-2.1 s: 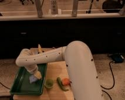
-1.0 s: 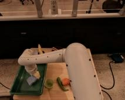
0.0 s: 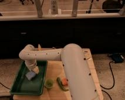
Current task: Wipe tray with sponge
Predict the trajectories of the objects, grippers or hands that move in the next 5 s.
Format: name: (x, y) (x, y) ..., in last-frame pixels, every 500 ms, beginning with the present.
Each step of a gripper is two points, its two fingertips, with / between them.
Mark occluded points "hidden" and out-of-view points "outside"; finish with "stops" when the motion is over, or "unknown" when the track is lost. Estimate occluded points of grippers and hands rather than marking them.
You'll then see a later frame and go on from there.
blue sponge: (31, 75) (26, 80) (28, 82) (32, 78) (28, 78) (27, 82) (31, 84) (32, 79) (30, 75) (26, 80) (28, 83)
robot's right gripper: (33, 73)/(32, 72) (28, 77)/(27, 77) (29, 82)/(28, 82) (35, 75)/(33, 74) (29, 74)/(28, 74) (27, 80)/(26, 80) (33, 82)/(32, 81) (35, 76)/(34, 75) (31, 72)/(30, 71) (26, 78)/(25, 78) (30, 82)/(29, 82)

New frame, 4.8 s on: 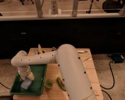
blue sponge: (27, 84) (31, 81) (32, 77) (32, 74) stops
robot's right gripper: (27, 81)/(26, 81) (32, 79)/(31, 78) (34, 71)/(33, 71) stops

